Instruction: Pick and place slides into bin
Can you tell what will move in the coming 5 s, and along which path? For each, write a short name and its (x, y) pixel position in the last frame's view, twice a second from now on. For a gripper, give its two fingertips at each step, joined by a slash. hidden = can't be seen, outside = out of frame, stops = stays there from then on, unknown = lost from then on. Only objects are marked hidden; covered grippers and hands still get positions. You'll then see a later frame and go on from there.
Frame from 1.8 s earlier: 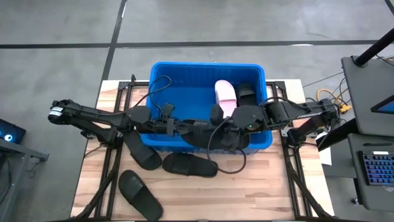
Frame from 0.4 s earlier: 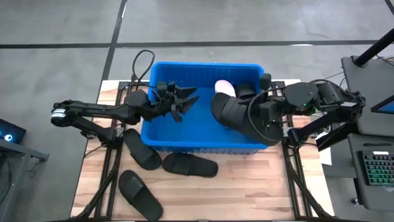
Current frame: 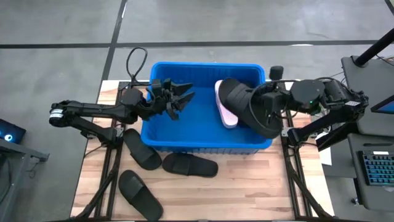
black slide sandal: (249, 107) (248, 95) (227, 91) (209, 93) (206, 97) (204, 101) (206, 101) (206, 103) (206, 104) (207, 107) (206, 107)
robot's left gripper: (191, 82)/(192, 90) (180, 75)/(182, 84) (163, 78)/(166, 88) (146, 82)/(149, 92) (131, 81)/(133, 91) (134, 83)/(137, 93) (133, 83)/(136, 93) (129, 80)/(132, 89) stops
robot's right gripper: (246, 92)/(246, 92) (252, 77)/(252, 77) (232, 72)/(232, 72) (211, 76)/(211, 76) (204, 85)/(205, 85) (205, 87)/(205, 87) (206, 89)/(206, 89) (209, 91)/(209, 91) (208, 94)/(209, 91) (209, 99)/(212, 91) (211, 102)/(214, 92)

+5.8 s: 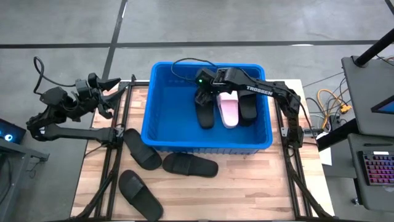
black slide sandal: (190, 165) (190, 165) (190, 165) (190, 165) (190, 165) (190, 165) (190, 165) (188, 159) (184, 149) (181, 140) (192, 113)
robot's left gripper: (131, 81)/(135, 91) (130, 80)/(135, 89) (130, 80)/(134, 88) (130, 81)/(134, 89) (126, 81)/(130, 89) (119, 79)/(123, 87) (122, 82)/(126, 90) (124, 83)/(128, 91) (124, 83)/(128, 91) (123, 83)/(127, 91) (126, 90)/(126, 99)
robot's right gripper: (202, 94)/(208, 87) (217, 103)/(222, 95) (225, 111)/(232, 104) (213, 130)/(222, 126) (188, 156)/(195, 154) (186, 173)/(194, 170) (185, 170)/(193, 168) (178, 167)/(184, 167) (174, 172)/(174, 172) (167, 159)/(167, 159) (183, 120)/(184, 120)

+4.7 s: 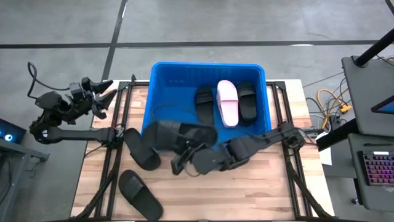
black slide sandal: (179, 136) (201, 99) (204, 91) (205, 94) (199, 101) (198, 103) (200, 102) (201, 103) (201, 105) (201, 103) (194, 87)
robot's left gripper: (122, 83)/(126, 91) (128, 98)/(124, 106) (152, 111)/(147, 118) (160, 110)/(154, 120) (176, 114)/(171, 124) (166, 108)/(161, 120) (172, 101)/(170, 113) (178, 106)/(175, 117) (177, 111)/(177, 112) (175, 104)/(175, 104) (168, 85)/(168, 85)
robot's right gripper: (171, 144)/(171, 144) (190, 109)/(191, 109) (193, 102)/(193, 102) (194, 103)/(194, 103) (188, 113)/(188, 113) (188, 115)/(188, 114) (187, 114)/(188, 114) (187, 116)/(187, 116) (186, 119)/(186, 119) (189, 120)/(190, 118) (201, 118)/(204, 111)

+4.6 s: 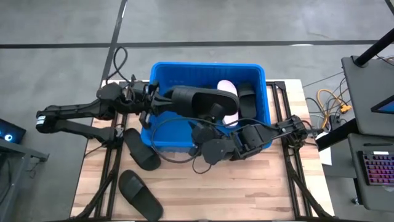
black slide sandal: (201, 102) (193, 83) (195, 91) (202, 110) (205, 118) (205, 123) (205, 126) (206, 126) (206, 127) (206, 119) (207, 111)
robot's left gripper: (173, 100)/(173, 100) (166, 82)/(166, 82) (174, 90)/(174, 90) (185, 106)/(185, 106) (185, 113)/(185, 113) (187, 114)/(187, 114) (186, 117)/(186, 117) (185, 116)/(185, 116) (186, 115)/(186, 115) (186, 104)/(182, 106) (173, 78)/(170, 85)
robot's right gripper: (191, 120)/(193, 117) (206, 117)/(209, 110) (218, 124)/(218, 118) (217, 127)/(214, 119) (213, 123)/(210, 114) (209, 127)/(204, 120) (203, 124)/(198, 118) (198, 118)/(198, 117) (200, 117)/(200, 117) (216, 115)/(216, 115) (220, 100)/(220, 100)

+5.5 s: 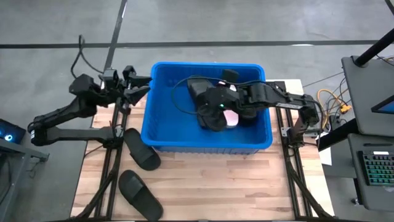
black slide sandal: (207, 104) (202, 96) (205, 97) (205, 101) stops
robot's left gripper: (151, 77)/(149, 85) (143, 81)/(143, 89) (140, 81)/(141, 88) (140, 81)/(140, 89) (138, 81)/(138, 89) (136, 82)/(137, 90) (135, 83)/(135, 91) (132, 84)/(132, 92) (129, 84)/(129, 92) (131, 86)/(131, 94) (141, 87)/(141, 94)
robot's right gripper: (213, 88)/(213, 88) (208, 84)/(208, 84) (211, 86)/(211, 86) (209, 89)/(209, 89) (208, 92)/(208, 91) (205, 95)/(207, 90) (208, 98)/(212, 89) (205, 98)/(209, 89) (207, 101)/(211, 92) (196, 97)/(200, 91) (181, 111)/(182, 107)

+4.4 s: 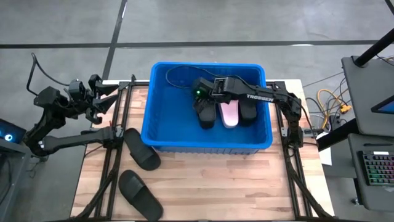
robot's left gripper: (130, 86)/(129, 94) (141, 87)/(141, 94) (138, 83)/(138, 89) (138, 78)/(139, 83) (144, 79)/(146, 84) (143, 78)/(145, 84) (143, 79)/(145, 85) (150, 88)/(149, 94) (166, 110)/(166, 117) (175, 131)/(176, 138) (166, 152)/(169, 160)
robot's right gripper: (200, 96)/(205, 90) (180, 109)/(182, 104) (216, 117)/(216, 117) (237, 142)/(237, 141) (232, 98)/(232, 98) (263, 100)/(263, 100) (280, 100)/(280, 100) (279, 98)/(279, 98) stops

